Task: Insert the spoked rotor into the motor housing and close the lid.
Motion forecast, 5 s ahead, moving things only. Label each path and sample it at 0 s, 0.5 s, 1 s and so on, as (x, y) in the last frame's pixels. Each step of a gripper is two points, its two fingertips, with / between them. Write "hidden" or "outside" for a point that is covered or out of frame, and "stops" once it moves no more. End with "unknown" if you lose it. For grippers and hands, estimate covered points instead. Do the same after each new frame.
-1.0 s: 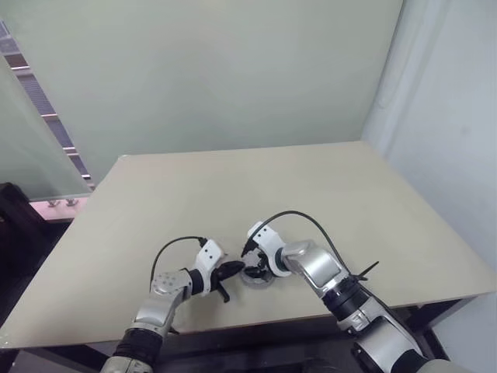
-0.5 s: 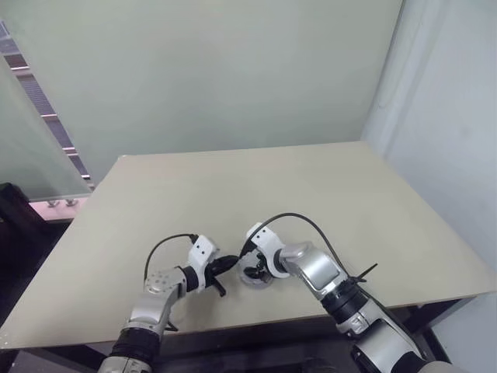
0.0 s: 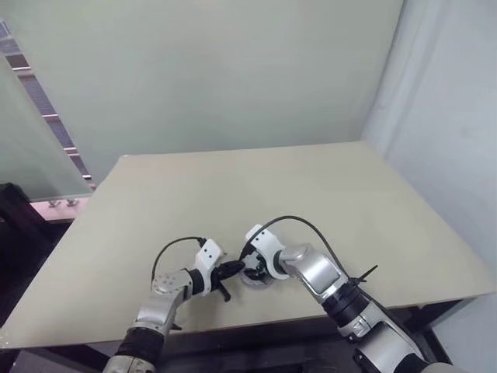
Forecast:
left gripper: (245, 264)/(240, 272) (246, 263)/(241, 271) (243, 261)/(239, 269) (238, 257)/(236, 267) (246, 265)/(241, 272) (247, 264)/(241, 271) (247, 263)/(241, 270) (247, 263)/(241, 270) (245, 262)/(239, 270) (241, 260)/(236, 269) (223, 250)/(235, 261)
right gripper: (243, 271)/(257, 255) (244, 272)/(259, 256) (243, 272)/(259, 256) (242, 270)/(257, 256) (244, 271)/(259, 257) (248, 269)/(265, 255) (260, 255)/(280, 251) (270, 256)/(287, 268) (257, 260)/(273, 277) (260, 260)/(269, 271) (260, 260)/(267, 268)

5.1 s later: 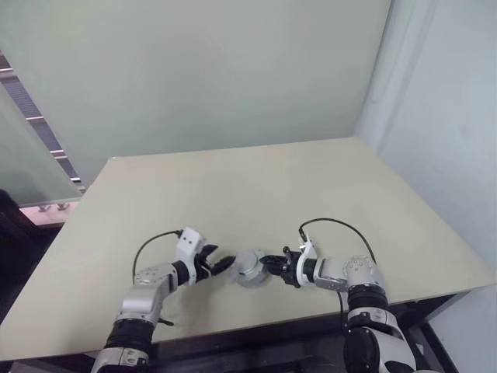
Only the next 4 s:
round grey motor housing with lid: (251, 268) (251, 264) (247, 247) (236, 249) (229, 244) (219, 238) (199, 232) (185, 236) (170, 241)
left gripper: (217, 246)/(235, 258) (226, 246)/(224, 251) (232, 238)/(230, 246) (243, 234)/(238, 248) (234, 230)/(230, 244) (222, 225)/(220, 239) (203, 223)/(201, 236) (191, 227)/(185, 239) (180, 231)/(169, 242)
right gripper: (259, 260)/(266, 268) (262, 258)/(265, 266) (259, 242)/(263, 250) (249, 243)/(254, 252) (251, 240)/(260, 247) (254, 236)/(267, 240) (256, 243)/(277, 234) (251, 259)/(269, 240) (245, 272)/(262, 246)

